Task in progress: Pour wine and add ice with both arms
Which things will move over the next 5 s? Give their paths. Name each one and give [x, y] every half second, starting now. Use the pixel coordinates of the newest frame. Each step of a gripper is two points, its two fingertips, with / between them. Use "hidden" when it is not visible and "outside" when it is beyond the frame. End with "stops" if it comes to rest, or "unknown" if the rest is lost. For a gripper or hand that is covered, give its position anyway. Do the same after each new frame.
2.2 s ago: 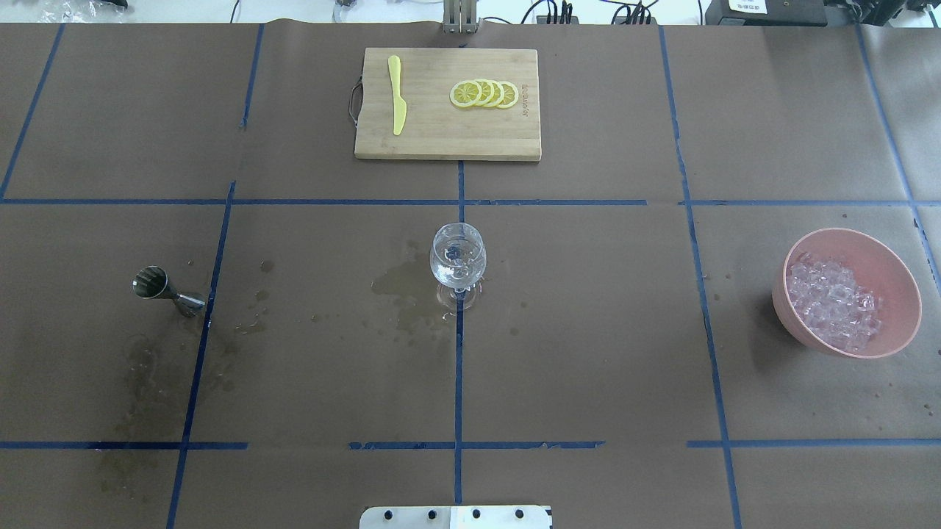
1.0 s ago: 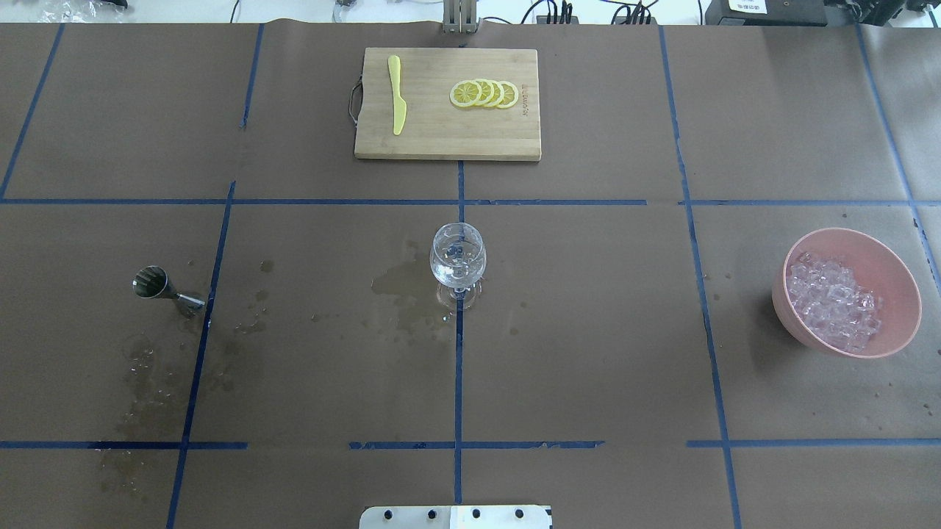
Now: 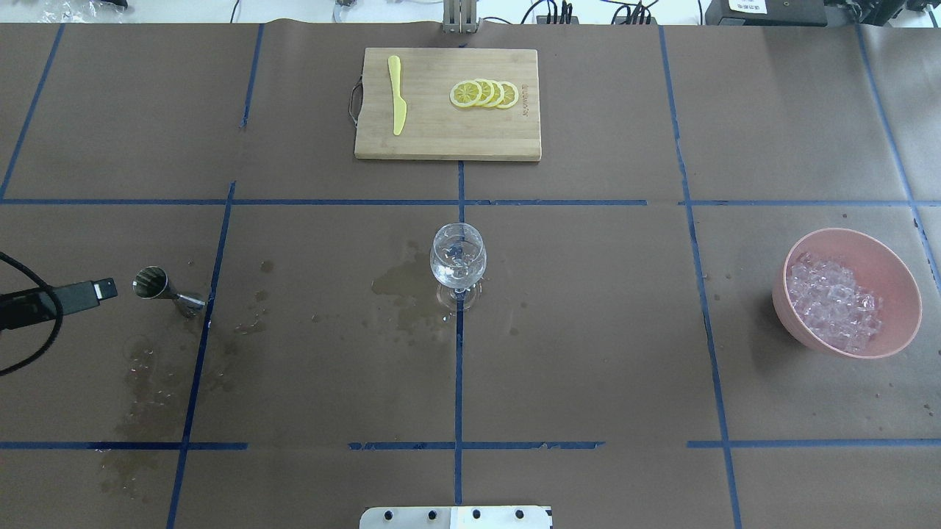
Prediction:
robot's left gripper: [57, 298]/[115, 288] [86, 335]/[147, 323] [103, 327]/[163, 318] [136, 320]/[194, 314] [136, 315]/[194, 311] [149, 311]/[206, 306] [145, 299]/[201, 293] [153, 293]/[203, 288] [159, 287]/[193, 283] [170, 284]/[194, 281] [179, 269]/[192, 267]

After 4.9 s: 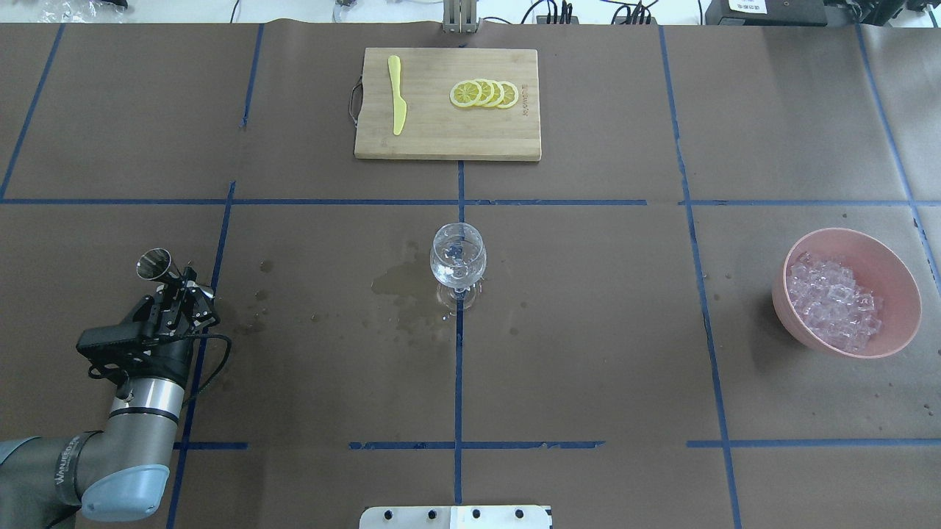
steel jigger: [174, 278] [164, 245] [163, 210] [183, 179] [214, 170] [249, 169] [285, 167] [319, 174] [353, 193] [386, 212] [396, 221]
robot's left gripper: [179, 272]/[192, 270] [168, 241]/[181, 239] [166, 199]/[181, 197] [185, 169]/[200, 168] [216, 160]/[232, 160] [260, 156]/[277, 159] [296, 158]/[312, 162] [339, 175]/[355, 179] [372, 201]/[387, 207] [384, 198]/[398, 206] [390, 207]/[403, 216]
robot's right gripper: outside outside outside outside [923, 136]/outside [880, 169]/outside [861, 214]/[922, 228] [866, 243]/[928, 254] [864, 248]/[926, 259] stops

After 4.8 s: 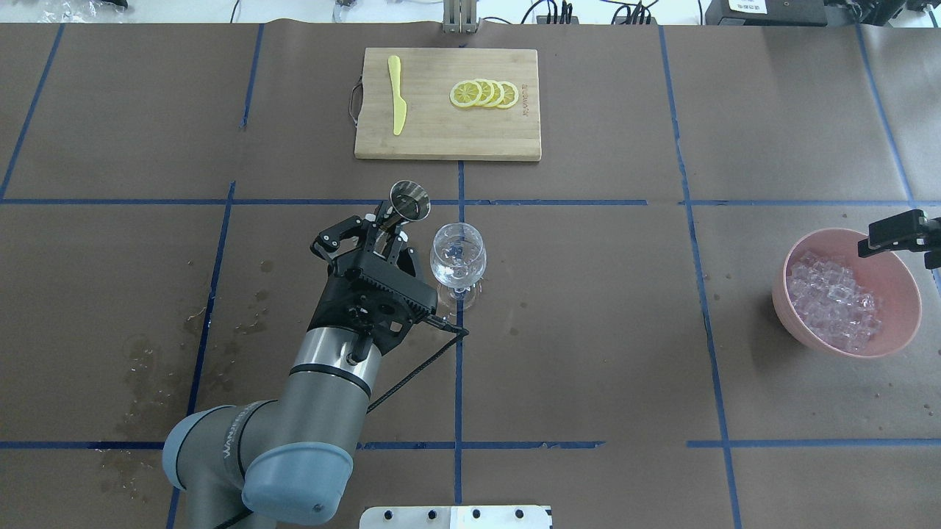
steel jigger: [394, 219] [398, 224] [398, 225] [398, 222] [397, 219] [393, 215] [393, 215] [390, 217] [346, 225] [235, 240] [158, 249]
robot's left gripper: [387, 206]/[400, 215] [393, 206]/[404, 217] [395, 206]/[403, 218] [400, 204]/[405, 216] [395, 196]/[398, 208] [393, 194]/[395, 206] [392, 193]/[394, 205] [388, 196]/[393, 208] [347, 207]/[355, 217] [230, 222]/[241, 232] [140, 226]/[155, 235]
robot's right gripper: [859, 251]/[921, 261] [858, 251]/[919, 262] [857, 251]/[918, 262] [856, 250]/[917, 261] [856, 250]/[917, 261] [855, 249]/[916, 261] [855, 249]/[916, 260] [855, 248]/[915, 259] [854, 248]/[915, 259] [854, 249]/[915, 259] [842, 261]/[903, 267]

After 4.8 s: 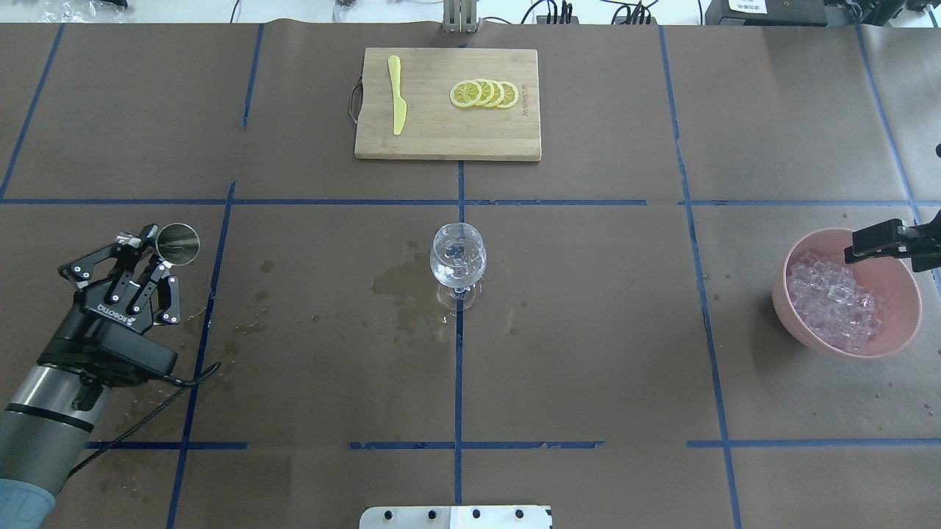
steel jigger: [166, 250] [144, 248] [122, 246] [111, 245] [110, 245] [109, 245] [106, 251] [107, 259] [115, 268] [136, 279] [155, 285]
clear ice cube: [831, 297] [831, 297] [831, 297] [831, 297] [831, 296] [832, 288] [837, 269] [836, 259] [833, 254] [832, 235] [826, 208]
robot's left gripper: [157, 226]/[171, 235] [127, 226]/[143, 235] [113, 228]/[130, 236] [111, 228]/[128, 236] [110, 228]/[127, 237] [111, 229]/[128, 237] [115, 239]/[132, 245] [117, 252]/[132, 256] [128, 262]/[142, 264] [142, 273]/[156, 274] [170, 281]/[183, 282]
robot's right gripper: [847, 256]/[908, 264] [833, 272]/[891, 276] [817, 288]/[874, 290] [822, 294]/[859, 295] [830, 294]/[849, 295] [829, 287]/[848, 288] [838, 264]/[858, 266] [835, 254]/[854, 255] [829, 253]/[848, 254] [839, 234]/[856, 237] [821, 200]/[836, 206]

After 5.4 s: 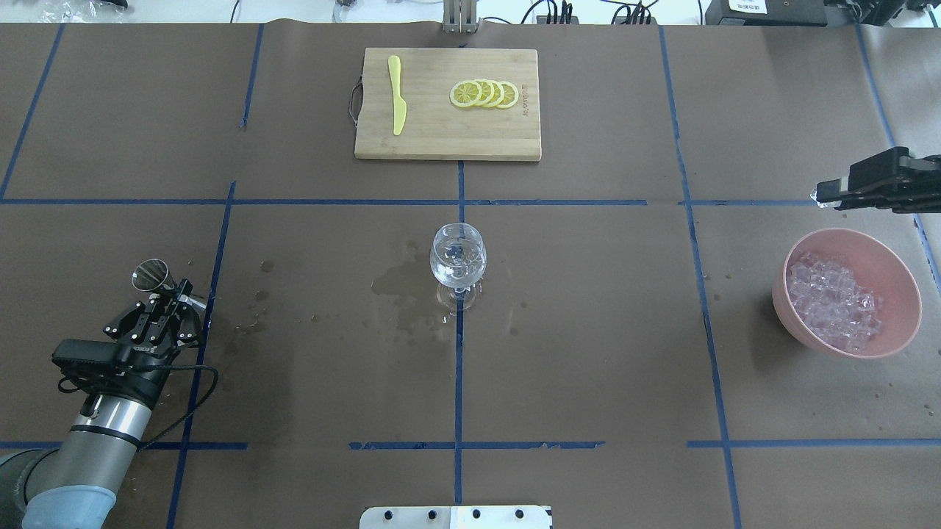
clear ice cube: [816, 197] [816, 197] [816, 195] [816, 195] [816, 195] [816, 195] [814, 195] [802, 191] [757, 184] [686, 186] [598, 201]
robot's left gripper: [177, 281]/[189, 282] [173, 283]/[186, 284] [173, 285]/[186, 287] [173, 285]/[186, 287] [170, 284]/[183, 285] [164, 283]/[189, 285] [154, 286]/[201, 290] [126, 287]/[183, 296] [123, 301]/[177, 313] [104, 333]/[156, 349] [86, 382]/[141, 395]
robot's right gripper: [816, 193]/[831, 200] [815, 193]/[830, 199] [815, 192]/[830, 199] [815, 192]/[830, 199] [815, 192]/[830, 199] [815, 192]/[830, 199] [815, 193]/[830, 199] [805, 190]/[820, 196] [764, 176]/[778, 184] [666, 183]/[682, 190] [561, 200]/[580, 207]

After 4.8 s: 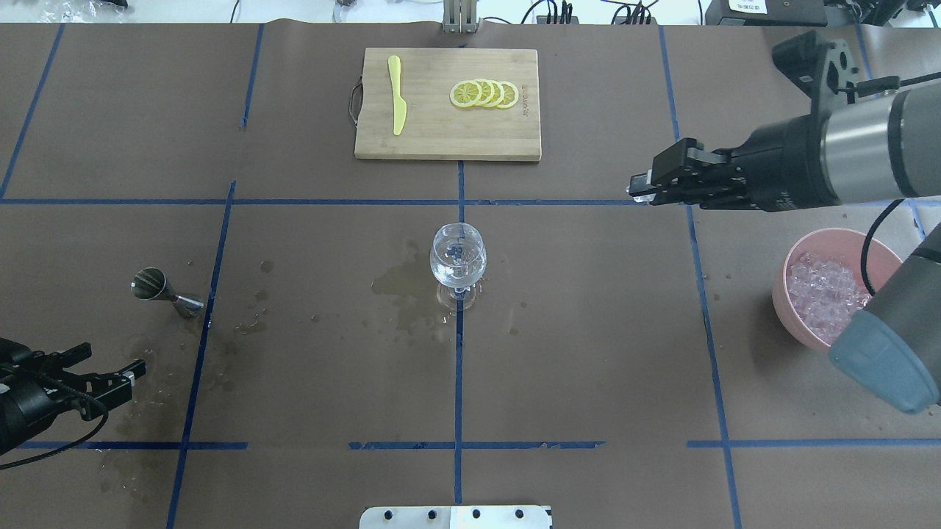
clear ice cube: [635, 193] [539, 216] [469, 231] [457, 240] [457, 256] [458, 263] stops
robot's left gripper: [90, 367]/[141, 382] [80, 389]/[138, 398] [90, 343]/[155, 350] [72, 302]/[140, 311] [58, 252]/[132, 264] [39, 228]/[115, 243] outside/[42, 166] outside outside outside outside
robot's right gripper: [600, 191]/[617, 199] [506, 218]/[526, 223] [468, 226]/[488, 231] [455, 235]/[475, 240] [441, 232]/[476, 240] [435, 216]/[497, 232] [484, 194]/[547, 206] [608, 174]/[668, 170] [763, 157]/[816, 143] [902, 159]/outside outside

